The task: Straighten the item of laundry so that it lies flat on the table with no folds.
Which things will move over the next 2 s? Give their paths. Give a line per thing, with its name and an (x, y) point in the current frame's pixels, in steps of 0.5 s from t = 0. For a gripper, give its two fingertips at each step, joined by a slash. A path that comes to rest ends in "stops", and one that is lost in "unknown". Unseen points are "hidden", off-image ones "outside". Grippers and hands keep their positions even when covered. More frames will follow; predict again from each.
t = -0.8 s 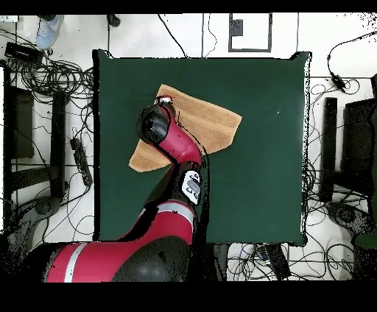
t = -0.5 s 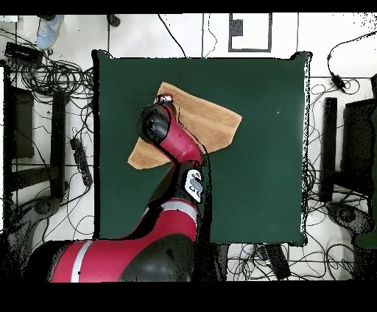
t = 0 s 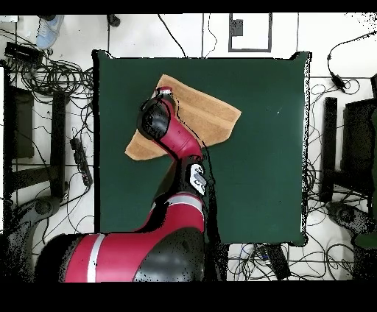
tan towel: (180, 120) (176, 108) (174, 104) stops
gripper: (172, 94)/(172, 94) (164, 78)/(164, 78) (153, 71)/(153, 71) (147, 67)/(147, 67) (132, 88)/(132, 88)

